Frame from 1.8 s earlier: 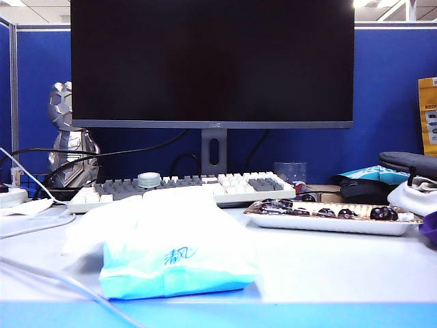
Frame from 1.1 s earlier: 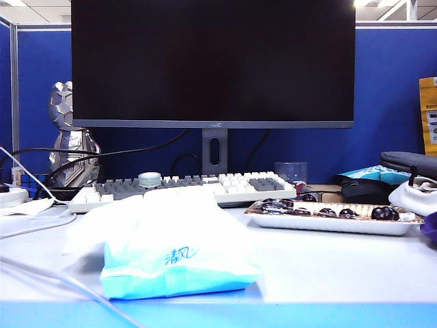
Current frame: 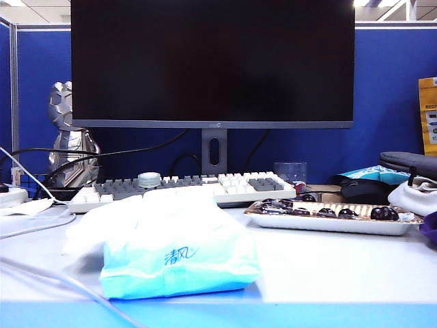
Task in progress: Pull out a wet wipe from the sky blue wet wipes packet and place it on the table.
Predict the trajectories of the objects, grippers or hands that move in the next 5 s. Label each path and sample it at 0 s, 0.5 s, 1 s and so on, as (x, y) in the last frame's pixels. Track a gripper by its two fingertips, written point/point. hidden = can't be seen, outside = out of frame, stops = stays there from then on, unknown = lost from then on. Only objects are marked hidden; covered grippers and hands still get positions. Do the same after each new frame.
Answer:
sky blue wet wipes packet: (176, 246) (176, 246) (176, 246) (176, 246) (176, 246) (172, 246) (168, 246) stops
white wet wipe: (175, 206) (175, 206) (175, 206) (175, 206) (175, 206) (170, 205) (164, 205) stops
robot's right gripper: outside (235, 175)/(236, 175) (192, 163)/(210, 166) (195, 189)/(223, 188) (195, 213)/(223, 209) (181, 207)/(208, 203) (171, 202)/(197, 197) (184, 204)/(212, 193) (163, 178)/(193, 170) (168, 201)/(196, 192) (151, 211)/(181, 201)

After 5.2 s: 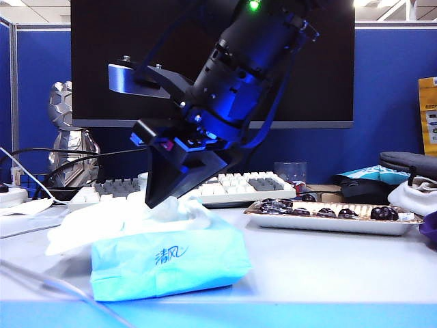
white wet wipe: (161, 206) (161, 203) (158, 174) (164, 143) (183, 127) (240, 128) (283, 145) (320, 173) (334, 197) (332, 214) (330, 241)
robot's right gripper: (148, 203)/(172, 197) (161, 205)/(162, 205) (155, 155)/(156, 154) (165, 106)/(166, 105) (212, 74)/(213, 73) (250, 39)/(251, 39) (273, 47)/(274, 47) (300, 76)/(301, 76) (294, 123)/(294, 123) (299, 139)/(301, 139) (294, 140)/(305, 138)

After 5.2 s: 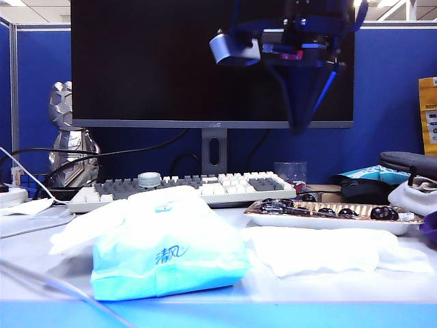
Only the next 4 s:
robot's right gripper: (298, 133)/(298, 133) outside outside outside outside outside outside outside outside

